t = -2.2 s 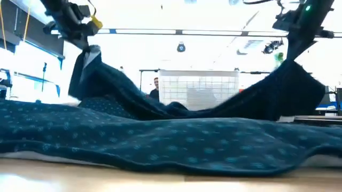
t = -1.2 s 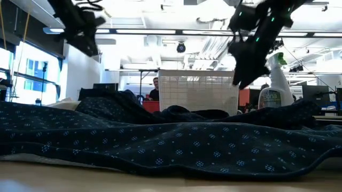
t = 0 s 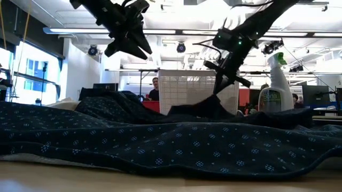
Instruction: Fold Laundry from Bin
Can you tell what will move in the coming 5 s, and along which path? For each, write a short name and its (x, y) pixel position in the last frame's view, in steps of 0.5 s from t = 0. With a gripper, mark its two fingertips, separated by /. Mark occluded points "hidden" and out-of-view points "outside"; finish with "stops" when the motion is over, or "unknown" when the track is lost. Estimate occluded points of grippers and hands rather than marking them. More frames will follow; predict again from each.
robot's left gripper: (147, 58)/(151, 54) (161, 66)/(163, 63) (180, 103)/(182, 104) (167, 80)/(168, 80) (165, 88)/(165, 88) (169, 112)/(169, 112) (161, 113)/(161, 113) (172, 86)/(172, 86) (161, 58)/(161, 58) (147, 13)/(147, 13) (148, 10)/(148, 10)
robot's right gripper: (213, 92)/(214, 92) (212, 67)/(219, 73) (239, 30)/(246, 39) (251, 22)/(259, 32) (252, 31)/(256, 42) (251, 35)/(257, 46) (253, 29)/(259, 41) (254, 26)/(262, 39) (242, 60)/(247, 65) (215, 115)/(225, 118) (209, 117)/(210, 117)

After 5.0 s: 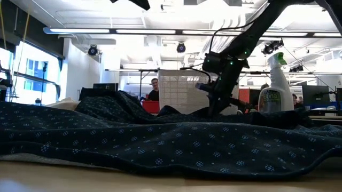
robot's left gripper: (148, 10)/(148, 10) (148, 10)/(148, 10) (138, 15)/(138, 15) (133, 18)/(133, 18) (147, 15)/(147, 15) (148, 23)/(148, 23) (147, 25)/(147, 25) (153, 53)/(153, 53) (181, 106)/(181, 106) (176, 105)/(176, 105) (166, 93)/(166, 93)
robot's right gripper: (209, 117)/(210, 117) (214, 107)/(215, 108) (208, 91)/(211, 95) (222, 109)/(218, 105) (212, 104)/(212, 104) (217, 100)/(217, 100) (219, 98)/(224, 99) (210, 85)/(214, 89) (224, 60)/(225, 61) (236, 47)/(237, 48) (239, 51)/(240, 52)

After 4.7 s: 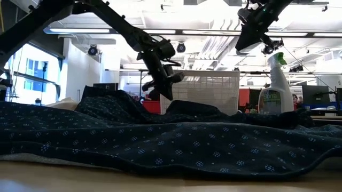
navy patterned shirt: (174, 136) (174, 136) (174, 136) (174, 136) (170, 135) (170, 126) (185, 91) (186, 79) (181, 95) (171, 133) (171, 139)
robot's left gripper: (172, 99)/(172, 99) (159, 77)/(159, 77) (101, 67)/(101, 67) outside outside outside outside outside outside outside outside
robot's right gripper: (236, 48)/(237, 50) (237, 53)/(238, 54) (250, 84)/(250, 86) (295, 87)/(296, 89) outside outside outside outside outside outside outside

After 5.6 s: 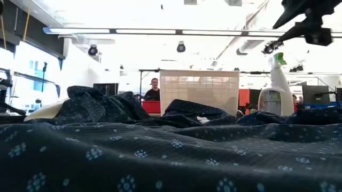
robot's left gripper: outside outside (189, 52)/(190, 48) (160, 109)/(162, 109) (144, 109)/(145, 108) (142, 92)/(143, 90) (129, 101)/(128, 99) (127, 87)/(127, 87) (119, 80)/(119, 80) (113, 78)/(113, 78) (105, 76)/(105, 76)
robot's right gripper: (275, 29)/(279, 40) (259, 53)/(262, 60) (247, 57)/(249, 66) (234, 111)/(236, 112) (233, 113)/(233, 113) (224, 98)/(224, 98) (232, 99)/(232, 99) (248, 100)/(251, 100) (241, 111)/(249, 111) (267, 118)/(267, 118) (288, 97)/(288, 97)

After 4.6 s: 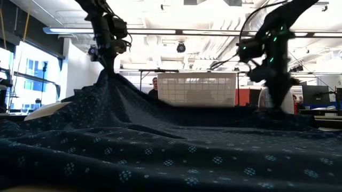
navy patterned shirt: (170, 141) (172, 142) (173, 142) (174, 142) (174, 142) (175, 137) (176, 132) (176, 133) (176, 136) (177, 139) (178, 141)
robot's left gripper: (112, 75)/(112, 75) (98, 77)/(99, 76) (112, 65)/(114, 62) (126, 86)/(127, 84) (119, 98)/(119, 98) (138, 65)/(138, 65) (145, 81)/(145, 81) (140, 85)/(142, 85) (141, 60)/(143, 58) (106, 54)/(107, 50) (31, 82)/(30, 78)
robot's right gripper: (275, 109)/(276, 109) (295, 95)/(295, 95) (248, 81)/(255, 88) (226, 116)/(231, 119) (230, 124)/(230, 124) (229, 75)/(229, 75) (228, 82)/(228, 82) (229, 82)/(235, 82) (232, 78)/(235, 83) (309, 116)/(309, 116) outside

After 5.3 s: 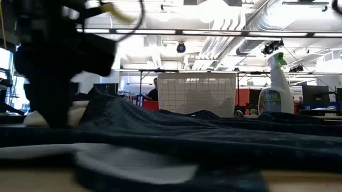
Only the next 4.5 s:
navy patterned shirt: (179, 142) (179, 142) (168, 147) (169, 147) (169, 147) (169, 147) (169, 146) (170, 146) (168, 146) (167, 147)
robot's left gripper: (56, 129)/(56, 124) (3, 124)/(3, 122) outside outside (161, 14)/(161, 14) (163, 32)/(163, 32) (159, 37)/(159, 37) (164, 33)/(164, 33) (161, 36)/(161, 36) (147, 46)/(147, 46)
robot's right gripper: outside outside outside outside outside (286, 78)/(297, 78) (277, 113)/(287, 113) (279, 124)/(280, 124) (230, 77)/(230, 78) (174, 101)/(175, 102)

